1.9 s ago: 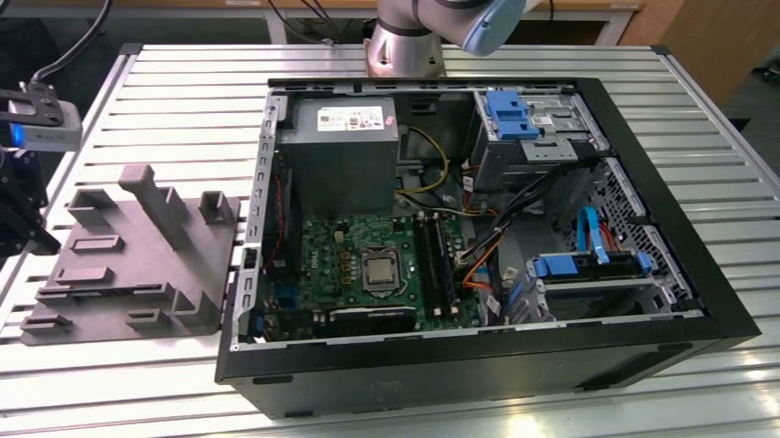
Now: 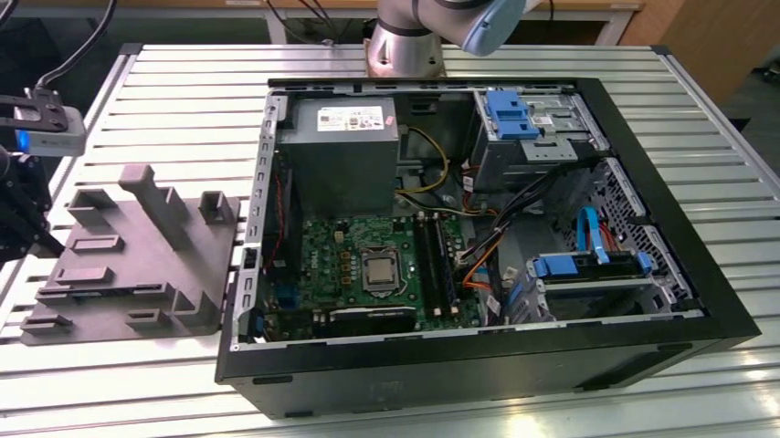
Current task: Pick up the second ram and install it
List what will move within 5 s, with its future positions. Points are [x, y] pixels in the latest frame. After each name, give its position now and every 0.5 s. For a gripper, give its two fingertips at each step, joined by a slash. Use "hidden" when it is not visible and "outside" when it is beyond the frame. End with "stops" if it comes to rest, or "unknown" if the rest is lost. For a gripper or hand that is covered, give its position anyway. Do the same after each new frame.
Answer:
gripper: [49, 253]/[48, 253] [50, 254]/[50, 254] [52, 256]/[52, 256] [54, 257]/[54, 257] [56, 258]/[56, 259] [57, 260]/[57, 260] [59, 261]/[58, 261] [60, 262]/[60, 262] stops

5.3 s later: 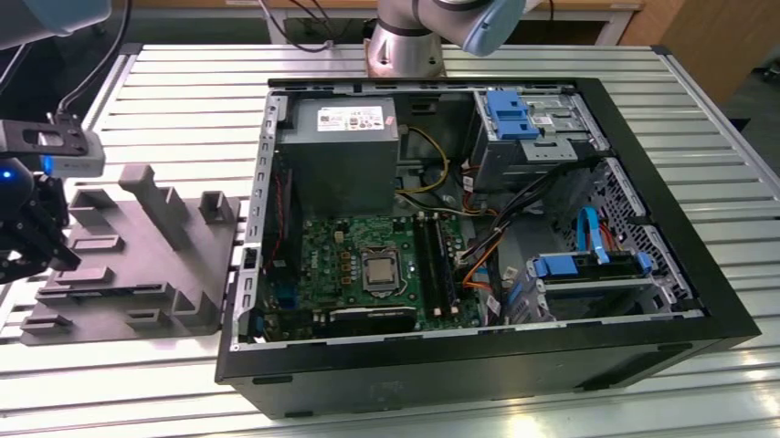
gripper: [66, 266]/[66, 266] [68, 267]/[68, 268] [70, 268]/[70, 269] [72, 270]/[72, 270] [74, 271]/[74, 272] [77, 273]/[76, 273] [78, 274]/[78, 274] stops

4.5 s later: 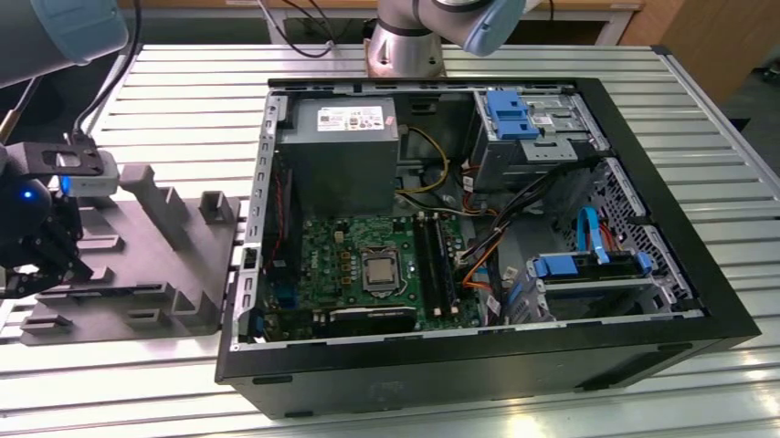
gripper: [79, 277]/[79, 278] [79, 279]/[79, 280] [79, 281]/[79, 281] [80, 282]/[80, 283] [81, 284]/[81, 284] [81, 286]/[81, 286] [82, 286]/[81, 287] [82, 286]/[82, 287] [83, 283]/[80, 291] stops

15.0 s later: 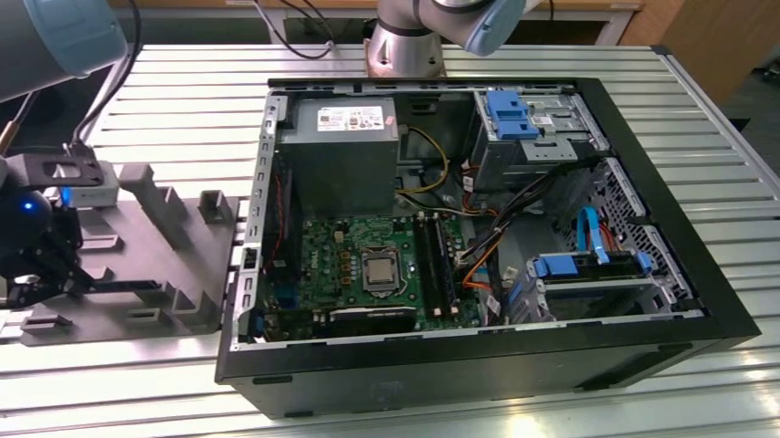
dark green RAM stick: [97, 287] [97, 286] [96, 286] [96, 285] [95, 285] [93, 284] [92, 283] [90, 281] [88, 279] stops
gripper: [79, 285]/[79, 287] [79, 284]/[78, 286] [77, 283]/[77, 285] [76, 283]/[76, 284] [75, 282]/[75, 283] [74, 281]/[73, 282] [72, 279]/[72, 281] [70, 278]/[69, 279] [68, 276]/[68, 278] [66, 275]/[65, 276] [63, 272]/[62, 274]

